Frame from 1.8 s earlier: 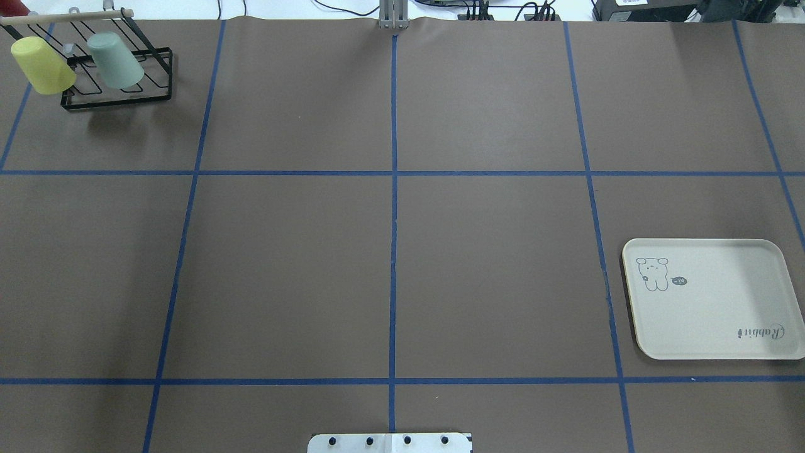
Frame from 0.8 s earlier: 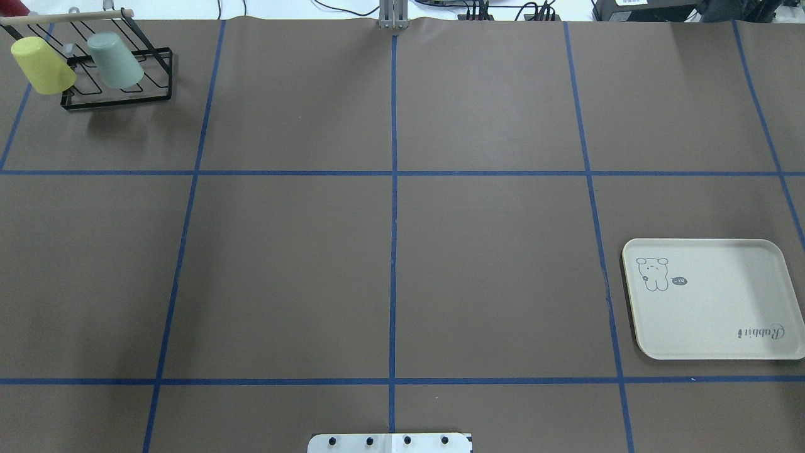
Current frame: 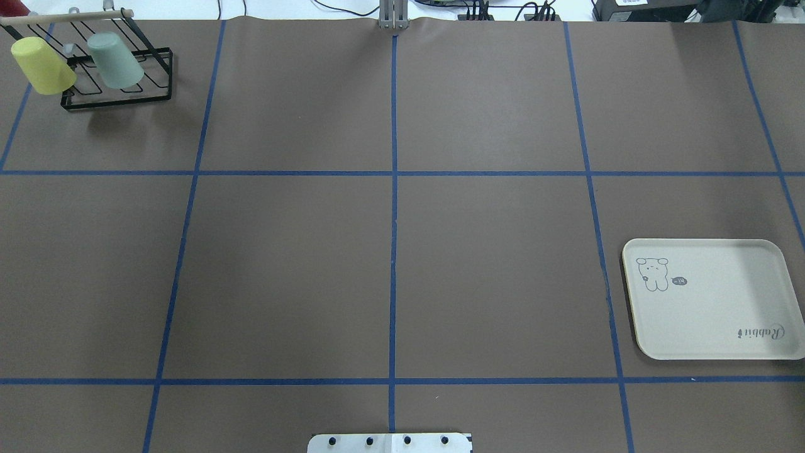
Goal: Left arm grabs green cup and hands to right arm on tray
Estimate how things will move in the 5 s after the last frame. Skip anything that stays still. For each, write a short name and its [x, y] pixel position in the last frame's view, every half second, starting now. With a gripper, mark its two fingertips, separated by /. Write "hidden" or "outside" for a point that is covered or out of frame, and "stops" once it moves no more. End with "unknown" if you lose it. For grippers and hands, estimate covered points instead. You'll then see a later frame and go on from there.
robot's left gripper: outside outside outside/[53, 11] [69, 25]/[111, 40] [83, 36]/[124, 51] [88, 35]/[129, 51] [94, 39]/[134, 55] [94, 41]/[133, 57] [94, 42]/[133, 57] [98, 44]/[131, 57] [98, 37]/[127, 49]

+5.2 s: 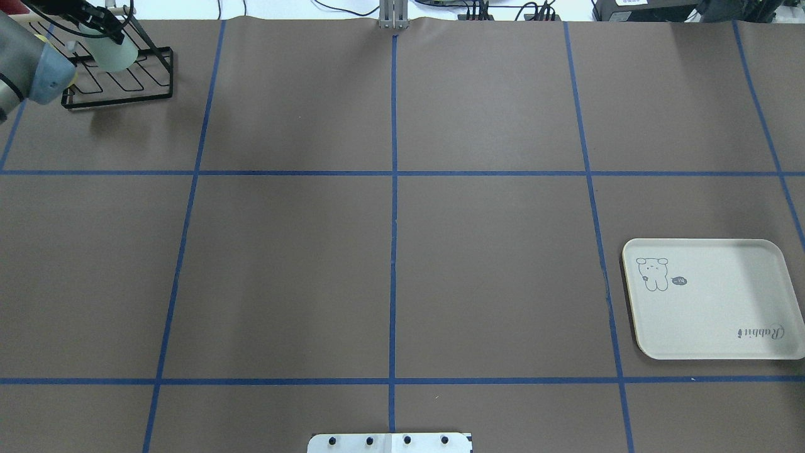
pale green cup: [109, 44] [109, 42] [89, 22] [83, 4] [124, 3] [173, 4] [216, 10] [256, 31] [296, 70] [336, 110] [362, 137]
robot's left gripper: [93, 27]/[122, 39] [92, 22]/[120, 33] [66, 4]/[94, 12] outside outside outside [193, 4]/outside [231, 21]/outside [276, 63]/[300, 25] [321, 122]/[349, 78] [331, 145]/[360, 99]
robot's right gripper: outside outside outside outside outside outside [788, 44]/outside [738, 18]/[755, 58] [683, 20]/[682, 66] [611, 62]/[598, 100] [545, 99]/[521, 135]

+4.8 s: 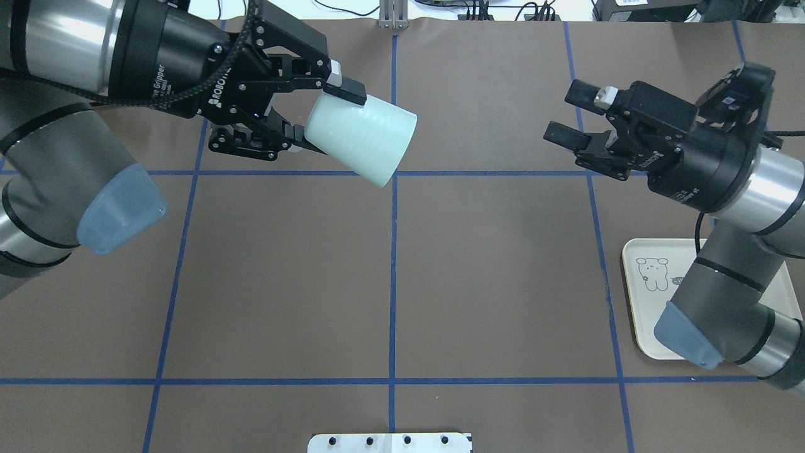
pale green cup: [361, 135] [363, 140] [365, 144] [367, 149] [371, 157] [375, 166] [377, 172] [379, 177] stops
robot's left gripper: [329, 140]/[358, 95] [333, 147]/[362, 102] [334, 150]/[363, 104] [337, 155]/[366, 111] [339, 159]/[368, 115] [344, 170]/[375, 127] [345, 176]/[376, 132] [347, 180]/[378, 137] stops
robot's right gripper: [568, 89]/[547, 125] [514, 112]/[487, 149] [479, 131]/[451, 168] [448, 135]/[421, 173] [441, 133]/[415, 171] [435, 133]/[413, 167] [425, 137]/[411, 160] [423, 138]/[411, 159] [418, 143]/[410, 157] stops

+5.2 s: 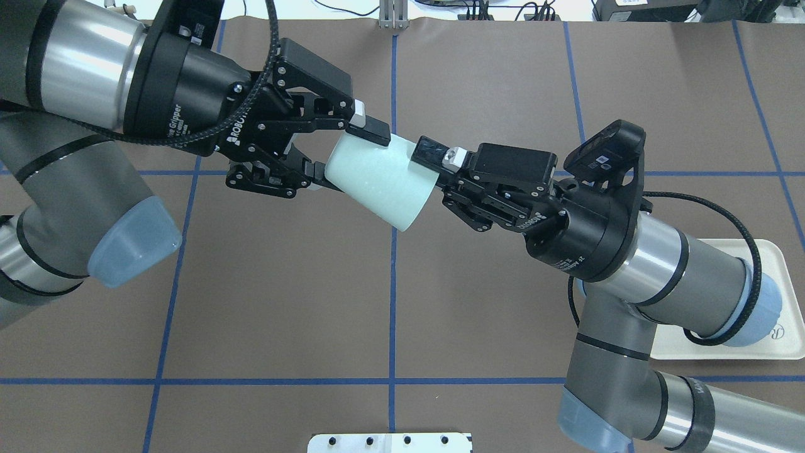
pale green cup: [382, 179] [390, 170] [398, 159] [424, 135] [449, 110] [495, 88] [568, 72] [625, 72] [683, 90] [722, 112] [740, 136]
robot's left gripper: [352, 179]/[384, 136] [348, 174]/[394, 114] [346, 156]/[390, 100] [330, 136]/[371, 79] [319, 130]/[358, 74] [287, 119]/[324, 74] [220, 86]/[262, 64] [122, 73]/[167, 77] [5, 79]/[52, 100] outside outside
robot's right gripper: [415, 147]/[411, 155] [415, 149]/[412, 153] [423, 144]/[422, 146] [450, 125]/[448, 127] [468, 95]/[467, 97] [500, 67]/[500, 69] [570, 50]/[571, 51] [631, 54]/[633, 55] [675, 78]/[677, 79] [712, 108]/[714, 108] [726, 136]/[729, 137]

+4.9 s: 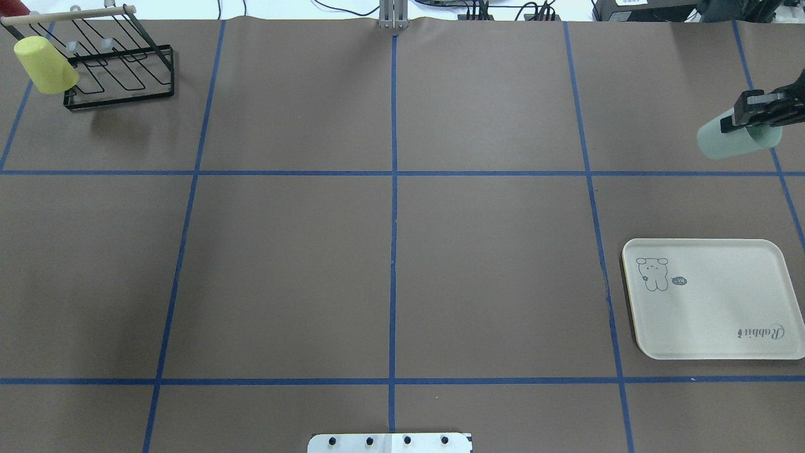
pale green cup: [738, 133] [751, 164] [764, 224] [730, 275] [715, 281] [710, 284] stops
robot's right gripper: [725, 133]/[727, 133] [743, 189]/[745, 189] [742, 242]/[744, 242] [706, 280]/[708, 280] [695, 285]/[697, 285] [689, 282]/[696, 282] [678, 270]/[718, 269] [716, 237]/[771, 233] outside outside outside

